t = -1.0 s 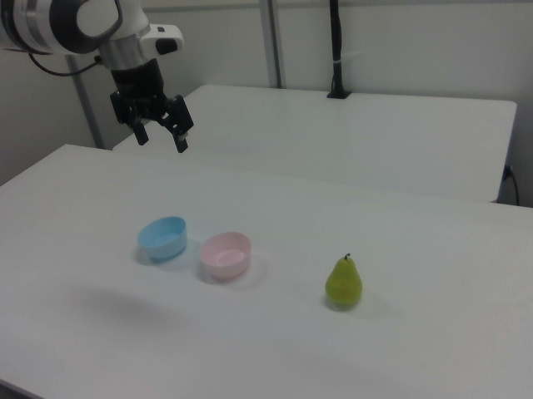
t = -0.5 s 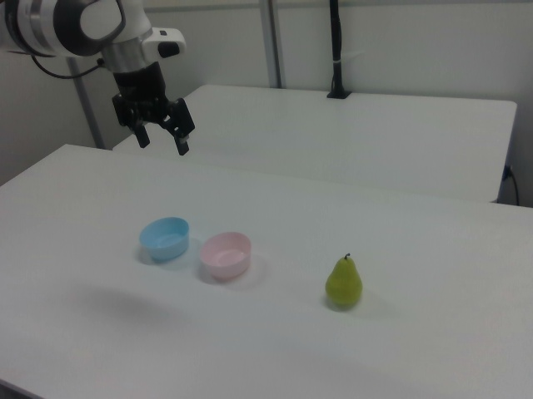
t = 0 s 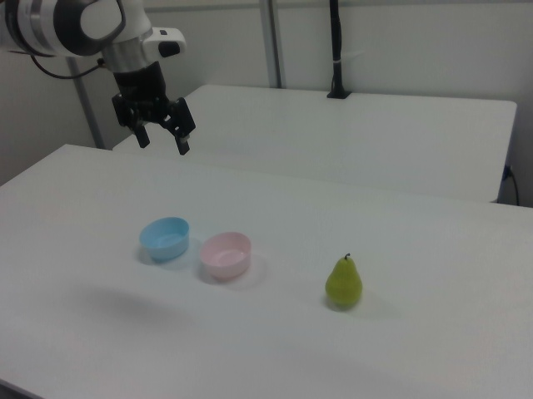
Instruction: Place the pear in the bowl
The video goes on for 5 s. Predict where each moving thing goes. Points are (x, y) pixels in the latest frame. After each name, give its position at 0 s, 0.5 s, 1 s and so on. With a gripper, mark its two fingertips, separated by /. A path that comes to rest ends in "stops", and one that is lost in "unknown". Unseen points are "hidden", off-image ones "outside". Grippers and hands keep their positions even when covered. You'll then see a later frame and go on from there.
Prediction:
green pear: (344, 283) (344, 283) (344, 283) (344, 283) (344, 283) (341, 276) (336, 267) (278, 225) (221, 183) (205, 183) (213, 209)
gripper: (185, 152)/(149, 146) (229, 169)/(186, 169) (301, 192)/(258, 194) (338, 237)/(295, 237) (359, 266)/(316, 266) (359, 281)/(325, 281) (353, 269)/(325, 270) (277, 191)/(249, 190) (219, 165)/(194, 163) (222, 189)/(198, 185) (229, 224)/(206, 220)

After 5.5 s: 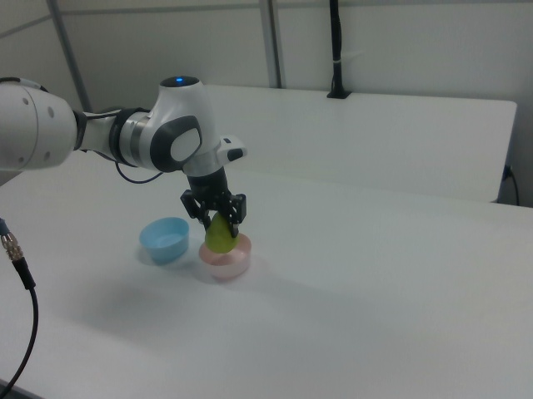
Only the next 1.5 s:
green pear: (221, 234) (225, 244) (228, 254) (228, 254)
gripper: (235, 235)/(212, 233) (240, 243)/(217, 241) (248, 243)/(216, 240) (235, 199)/(200, 195)

